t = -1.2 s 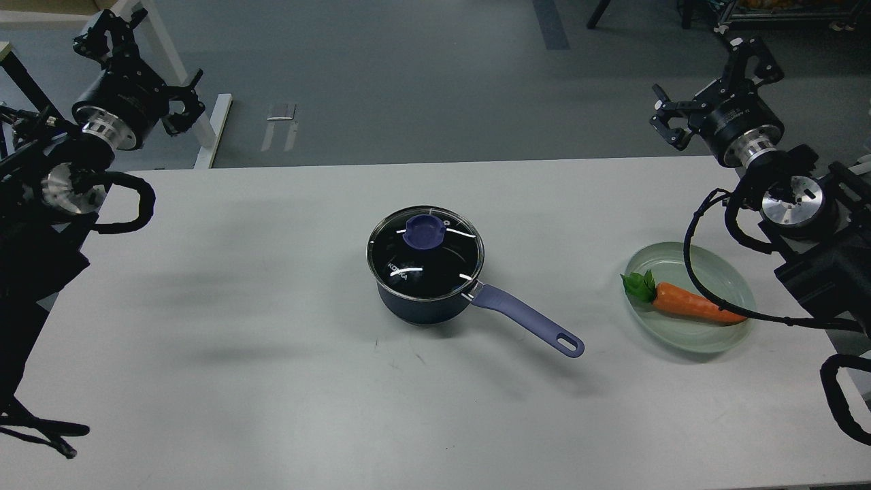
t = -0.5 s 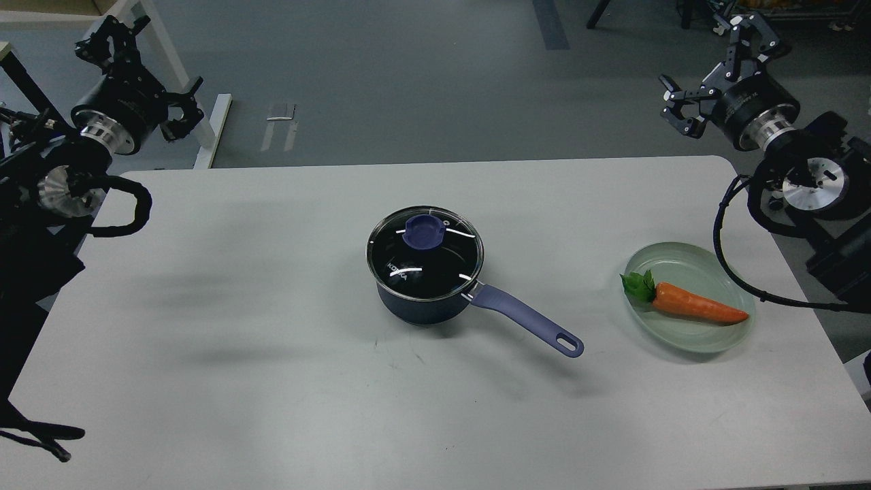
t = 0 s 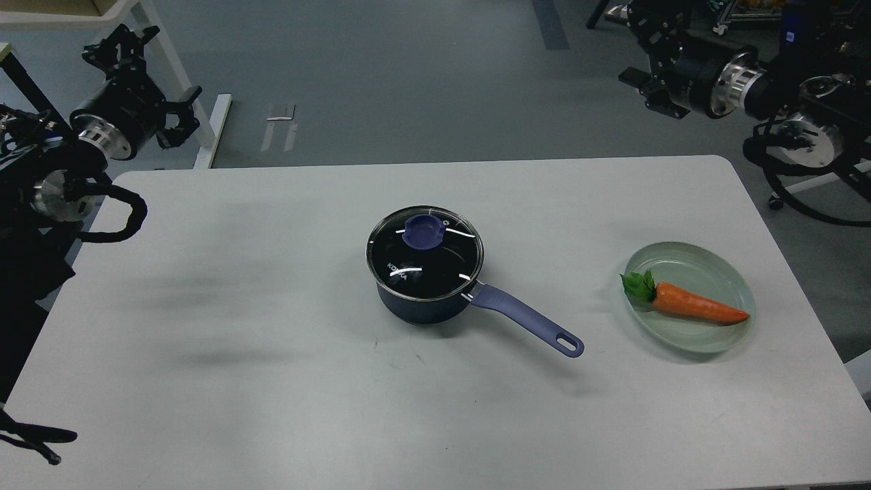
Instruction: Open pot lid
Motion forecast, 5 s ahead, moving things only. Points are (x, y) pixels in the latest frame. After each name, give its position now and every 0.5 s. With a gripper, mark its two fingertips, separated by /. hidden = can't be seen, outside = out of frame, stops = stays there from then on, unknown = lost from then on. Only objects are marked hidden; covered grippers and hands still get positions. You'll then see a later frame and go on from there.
glass lid with blue knob: (426, 250) (426, 250) (426, 250) (426, 250) (430, 247) (437, 241) (437, 241) (435, 242) (431, 244) (416, 233) (374, 204)
robot's left gripper: (152, 32)/(193, 88) (147, 36)/(188, 93) (120, 14)/(166, 73) (123, 13)/(167, 73) outside/(197, 62) outside/(316, 42) (452, 150)/(410, 144) (464, 227)/(431, 191) (456, 239)/(426, 203) (448, 245)/(431, 221) (432, 218)/(418, 200)
robot's right gripper: (602, 17)/(619, 71) (497, 166)/(547, 159) (502, 306)/(536, 282) (515, 329)/(537, 314) (524, 326)/(535, 318) stops

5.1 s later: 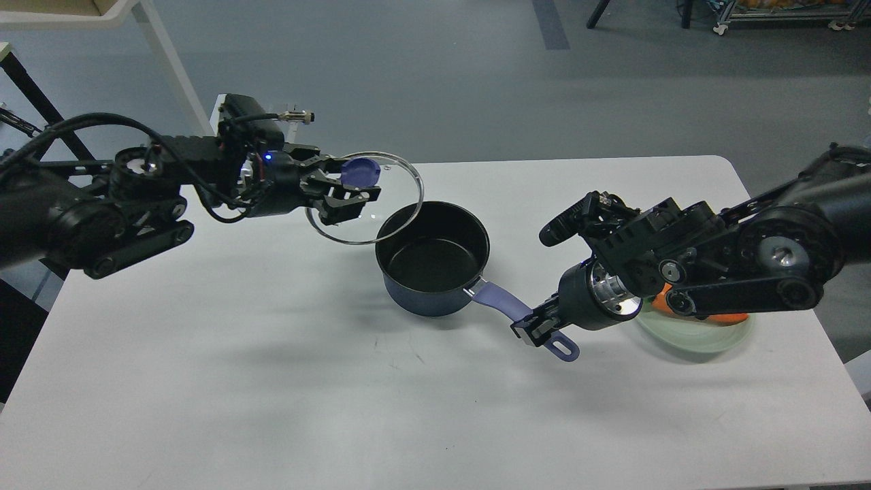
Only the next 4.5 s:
glass lid with blue knob: (365, 197) (259, 250) (223, 289) (231, 297) stops
robot's left gripper: (396, 196)/(382, 180) (225, 246)/(207, 233) (238, 284)/(220, 270) (242, 289)/(213, 267) (234, 204)/(192, 194) (178, 84)/(158, 120) (196, 37)/(209, 91) (217, 34)/(243, 89) (183, 21)/(229, 74) (204, 56)/(253, 104)
robot's right gripper: (518, 329)/(530, 320) (518, 328)/(530, 320) (513, 327)/(524, 318) (512, 327)/(523, 318) (502, 331)/(543, 302) (495, 200)/(543, 199) (600, 17)/(615, 70) outside/(624, 51) (689, 4)/(627, 50) (705, 26)/(641, 66)

